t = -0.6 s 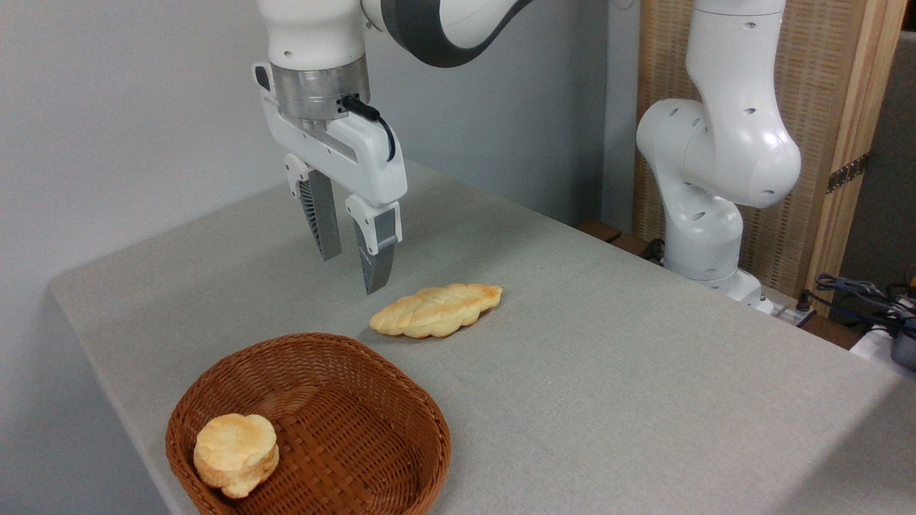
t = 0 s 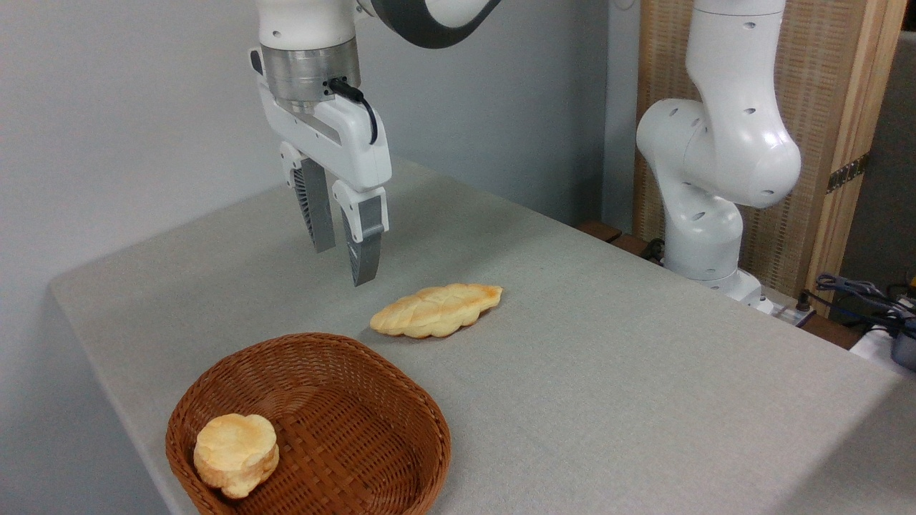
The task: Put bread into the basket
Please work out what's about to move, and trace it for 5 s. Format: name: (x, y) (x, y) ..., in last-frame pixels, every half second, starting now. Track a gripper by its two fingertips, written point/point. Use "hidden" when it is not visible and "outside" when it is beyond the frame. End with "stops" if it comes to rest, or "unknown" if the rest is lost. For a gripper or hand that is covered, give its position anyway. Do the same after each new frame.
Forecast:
robot gripper: (365, 282)/(325, 249) (365, 282)/(325, 249) (365, 282)/(325, 249) (376, 284)/(337, 252) (395, 288)/(357, 258) (432, 306)/(398, 276) (429, 316)/(406, 283) (432, 323)/(418, 290) (438, 330)/(425, 298) (437, 325)/(426, 298) (437, 319)/(427, 299)

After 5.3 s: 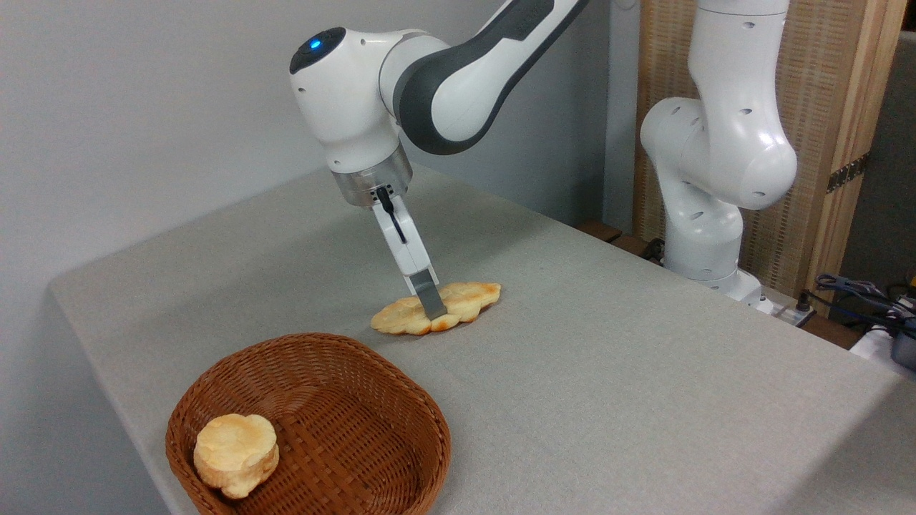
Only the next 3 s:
long braided bread: (435, 308) (386, 287) (338, 266) (275, 302) (272, 301) (281, 381) (283, 401)
robot gripper: (437, 316)/(428, 299) (390, 294)/(382, 276) (343, 272)/(336, 253) (289, 310)/(275, 285) (287, 312)/(271, 282) (286, 313)/(266, 274) (343, 288)/(311, 252)

